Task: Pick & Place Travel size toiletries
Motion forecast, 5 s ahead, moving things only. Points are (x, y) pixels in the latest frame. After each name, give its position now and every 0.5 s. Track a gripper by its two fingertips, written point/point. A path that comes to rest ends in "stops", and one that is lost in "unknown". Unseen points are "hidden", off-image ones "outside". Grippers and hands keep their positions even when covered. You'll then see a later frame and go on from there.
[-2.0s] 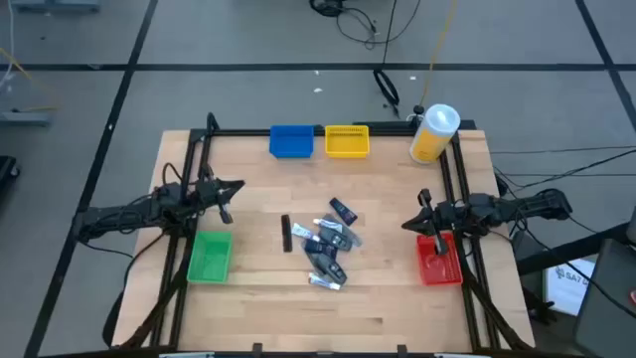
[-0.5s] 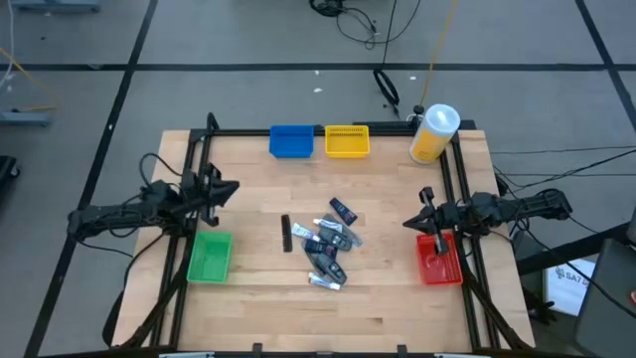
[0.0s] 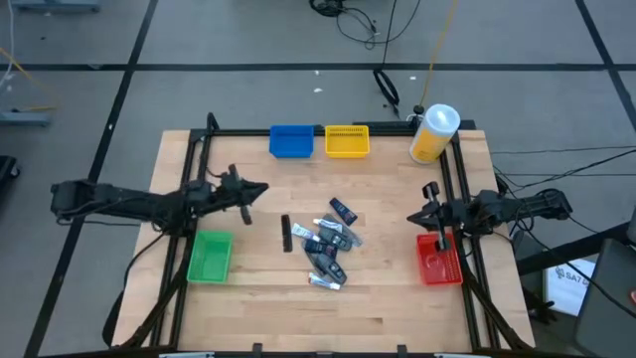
white and blue toothpaste tube: (305, 233) (305, 233) (305, 233) (306, 224) (301, 181) (292, 149) stops
robot's left gripper: (271, 185)/(271, 186) (305, 210)/(304, 220) (309, 224)/(307, 238) (308, 228)/(307, 233) (301, 167)/(301, 169) (286, 134)/(287, 136) (292, 140)/(292, 144) (291, 129)/(293, 143) (307, 142)/(308, 155) (317, 189)/(319, 200) (303, 189)/(308, 198)
robot's right gripper: (405, 220)/(405, 220) (396, 214)/(396, 214) (386, 220)/(386, 220) (374, 219)/(374, 219) (359, 197)/(359, 197) (355, 185)/(355, 185) (352, 189)/(352, 189) (351, 198)/(353, 192) (350, 200)/(353, 191) (334, 209)/(339, 197) (339, 208)/(343, 199)

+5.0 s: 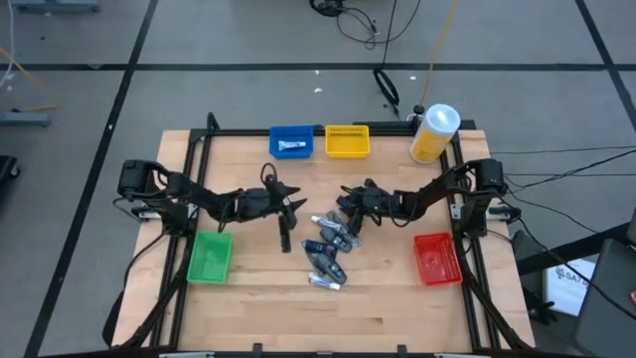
dark navy tube: (349, 208) (351, 185) (346, 145) stops
robot's left gripper: (303, 189)/(308, 198) (296, 187)/(302, 196) (296, 186)/(302, 195) (296, 186)/(302, 195) (297, 187)/(302, 196) (297, 187)/(303, 196) (298, 190)/(304, 198) (309, 198)/(312, 210) (308, 205)/(307, 222) (292, 215)/(293, 231) (285, 219)/(287, 236)
robot's right gripper: (339, 208)/(343, 199) (341, 182)/(343, 179) (337, 142)/(338, 139) (335, 143)/(336, 139) (336, 143)/(338, 137) (338, 138)/(341, 129) (331, 160)/(333, 151) (346, 201)/(348, 192) stops

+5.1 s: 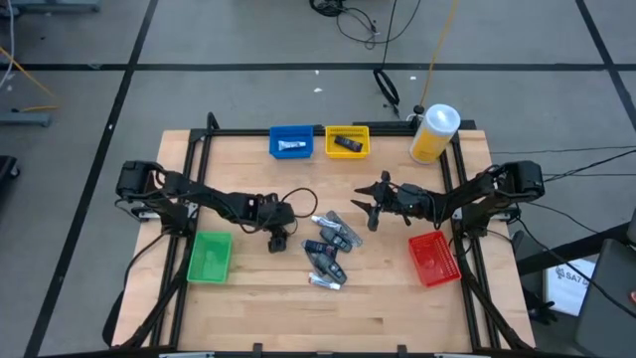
plastic-wrapped comb: (344, 227) (344, 227) (343, 226) (342, 225) (340, 221) (339, 209) stops
plastic-wrapped comb: (345, 232) (345, 232) (344, 231) (344, 230) (344, 225) (344, 211) stops
robot's left gripper: (285, 217)/(288, 234) (310, 196)/(314, 213) (320, 180)/(325, 197) (322, 181)/(327, 198) (322, 181)/(327, 198) (324, 190)/(326, 207) (336, 204)/(336, 209) (327, 207)/(327, 207) (327, 215)/(327, 215) stops
robot's right gripper: (350, 199)/(353, 191) (349, 208)/(351, 199) (353, 237)/(354, 224) (355, 239)/(355, 225) (351, 232)/(351, 219) (351, 202)/(354, 191) (356, 209)/(359, 201) (342, 212)/(345, 206) stops

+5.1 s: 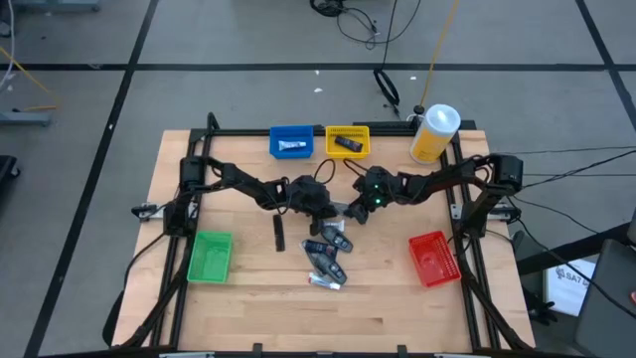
plastic-wrapped comb: (338, 209) (338, 208) (340, 206) (341, 205) (342, 206) (344, 205) (342, 202) (334, 192) (329, 185) (328, 186) (327, 190)
robot's left gripper: (332, 216)/(332, 217) (334, 215)/(334, 215) (334, 214)/(334, 215) (336, 213)/(336, 214) (337, 215)/(337, 215) (338, 213)/(338, 214) (339, 214)/(339, 215) (325, 185)/(325, 193) (310, 168)/(313, 184) (322, 178)/(323, 187) (322, 190)/(322, 190)
robot's right gripper: (342, 213)/(346, 207) (342, 216)/(345, 209) (342, 216)/(344, 208) (343, 214)/(344, 212) (342, 217)/(345, 212) (341, 214)/(343, 209) (340, 214)/(341, 213) (339, 199)/(339, 199) (335, 187)/(335, 187) (335, 189)/(335, 189) (336, 197)/(337, 189)

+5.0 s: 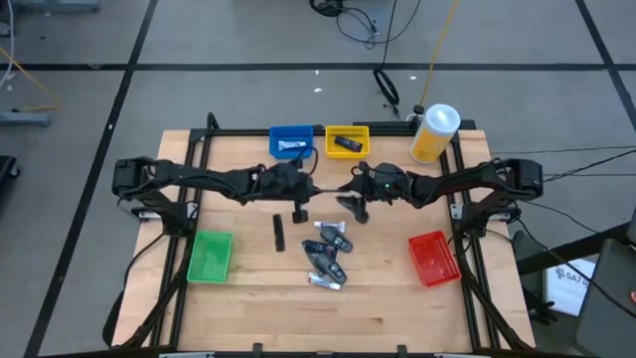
plastic-wrapped comb: (327, 190) (275, 205) (252, 224) (228, 244) (215, 256) stops
robot's left gripper: (322, 190)/(322, 190) (268, 205)/(268, 205) (213, 240)/(213, 241) (198, 252)/(197, 253) (209, 256)/(208, 257) (207, 236)/(202, 247) (280, 213)/(278, 224) (313, 192)/(311, 200) (286, 178)/(286, 185) stops
robot's right gripper: (336, 197)/(337, 189) (343, 197)/(344, 182) (342, 198)/(343, 184) (341, 203)/(340, 189) (341, 204)/(340, 189) (341, 204)/(340, 189) (341, 204)/(341, 190) (345, 208)/(345, 195) (346, 211)/(346, 199) (339, 217)/(339, 204) (339, 234)/(340, 220)

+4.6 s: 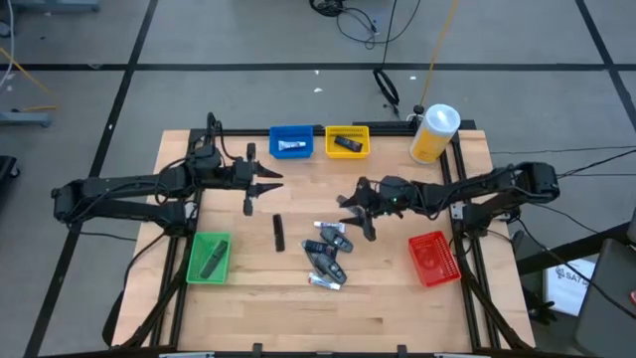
small dark gray bottle: (337, 239) (337, 239) (337, 239) (336, 238) (343, 231) (377, 231) (426, 245) (433, 255) stops
robot's right gripper: (339, 220)/(339, 207) (341, 239)/(341, 225) (339, 256)/(340, 242) (334, 246)/(338, 229) (335, 240)/(338, 229) (373, 230)/(378, 219) (438, 251)/(447, 244) (429, 256)/(438, 250) (430, 257)/(444, 247) (393, 236)/(397, 223) (357, 228)/(360, 215)

